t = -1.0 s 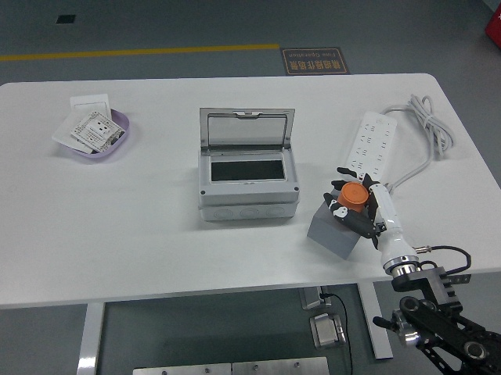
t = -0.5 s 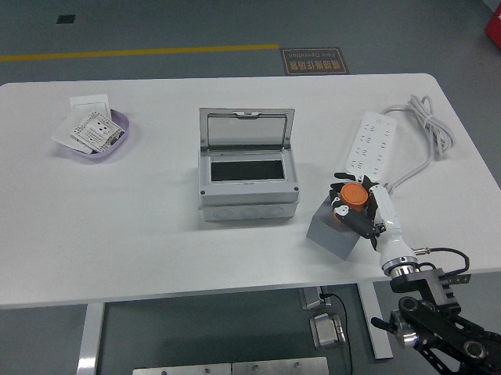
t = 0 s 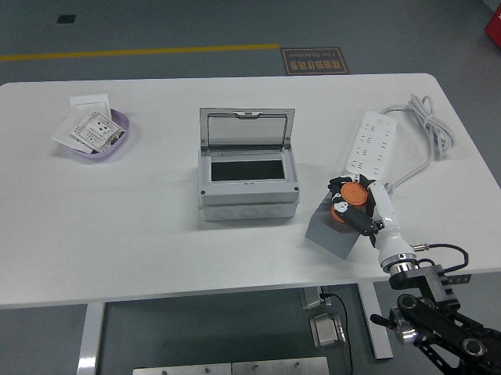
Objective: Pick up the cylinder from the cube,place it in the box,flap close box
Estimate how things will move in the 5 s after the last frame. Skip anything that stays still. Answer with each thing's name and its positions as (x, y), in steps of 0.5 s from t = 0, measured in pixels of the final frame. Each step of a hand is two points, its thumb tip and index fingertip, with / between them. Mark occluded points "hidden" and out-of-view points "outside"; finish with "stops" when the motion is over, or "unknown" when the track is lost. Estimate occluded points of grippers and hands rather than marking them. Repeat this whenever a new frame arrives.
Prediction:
orange cylinder: (349, 202) (351, 185) (329, 158) (282, 151) (266, 148) (262, 153) (257, 158) (258, 170) (261, 169) (258, 169) (237, 179)
white and black robot hand: (335, 198)/(330, 182) (336, 179)/(330, 164) (306, 158)/(300, 143) (258, 156)/(252, 144) (243, 156)/(235, 145) (239, 160)/(232, 151) (232, 165)/(225, 151) (223, 172)/(224, 144) (215, 161)/(223, 133) (209, 127)/(219, 95) (215, 99)/(227, 72)
human hand on the left: outside (13, 43)/(20, 55) (67, 66)/(69, 74) (111, 77)/(105, 81) (164, 72)/(162, 76) (176, 77)/(170, 80) (167, 77)/(161, 81) (163, 77)/(157, 81) (162, 77)/(157, 81) (163, 76)/(157, 80) (168, 77)/(162, 80)
human hand on the right: outside outside outside outside outside outside outside (239, 92)/(244, 110) (243, 105)/(253, 116) (279, 143)/(274, 163) (294, 125)/(299, 134)

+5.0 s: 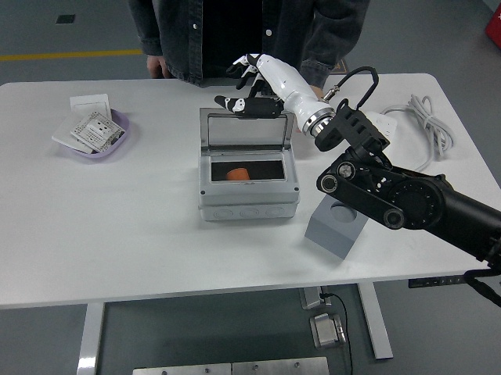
transparent box lid: (247, 129) (247, 129) (247, 129) (247, 144) (245, 167) (244, 172) stops
white and black robot hand: (215, 99)/(227, 72) (227, 99)/(245, 82) (232, 130)/(248, 109) (228, 162)/(239, 134) (230, 174)/(240, 145) (260, 152)/(274, 125) (347, 111)/(358, 94) (439, 93)/(437, 92) (463, 93)/(454, 99) (447, 103)/(472, 84) (443, 112)/(474, 84)
human hand on the left: (168, 77)/(162, 80) (164, 77)/(158, 81) (164, 77)/(158, 81) (166, 77)/(160, 81) (160, 52)/(157, 56) outside outside outside outside outside outside
human hand on the right: (294, 125)/(299, 134) (239, 117)/(247, 142) (239, 116)/(245, 137) (238, 116)/(245, 136) (239, 116)/(245, 139) (126, 76)/(136, 89) outside outside outside outside outside

